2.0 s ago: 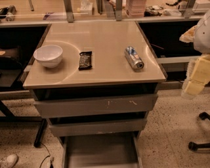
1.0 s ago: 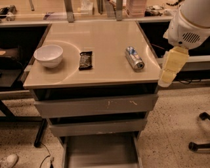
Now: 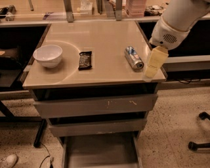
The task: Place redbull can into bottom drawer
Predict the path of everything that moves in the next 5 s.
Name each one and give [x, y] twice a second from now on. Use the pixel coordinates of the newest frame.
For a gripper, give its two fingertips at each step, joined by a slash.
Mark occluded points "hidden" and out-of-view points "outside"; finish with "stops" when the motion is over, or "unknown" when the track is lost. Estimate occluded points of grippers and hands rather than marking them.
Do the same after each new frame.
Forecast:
Red Bull can: [134, 58] [134, 58] [134, 58] [134, 58] [134, 58] [134, 58] [134, 58] [134, 58] [135, 56] [136, 58] [142, 61]
gripper with yellow fingers: [146, 80]/[150, 42] [137, 70]/[150, 36] [134, 67]/[149, 34] [126, 66]/[140, 36] [116, 66]/[132, 39] [118, 68]/[134, 44] [125, 68]/[143, 47] [128, 66]/[141, 52] [131, 63]/[138, 56] [133, 64]/[139, 57] [139, 67]/[145, 60]

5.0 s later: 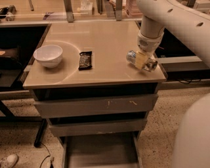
Red Bull can: [142, 61] [148, 70] [152, 74] [157, 91] [156, 103] [151, 114] [144, 128] [141, 135] [137, 142] [136, 150] [134, 153]
gripper with yellow fingers: [139, 67]/[145, 60] [145, 77]/[151, 68] [149, 82]/[156, 73] [153, 98]/[160, 89] [151, 111]/[159, 101] [146, 121]/[154, 113] [140, 135]/[147, 127] [136, 141]/[144, 134] [133, 148]/[141, 141] [131, 154]/[140, 148] [130, 157]/[138, 152]

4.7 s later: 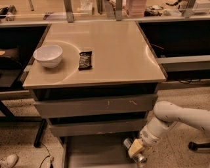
Red Bull can: [135, 152] [134, 154] [131, 157] [128, 161] [122, 162] [117, 161] [114, 160] [112, 161] [110, 161] [110, 160] [110, 157]
gripper with yellow fingers: [131, 156]/[139, 150] [130, 158]/[138, 153] [127, 160]/[135, 157] [123, 162]/[132, 161] [117, 162]/[126, 163] [113, 161]/[121, 162] [110, 161]/[118, 163] [108, 162]/[116, 163] [105, 161]/[114, 163] [105, 160]/[113, 162] [105, 157]/[112, 160]

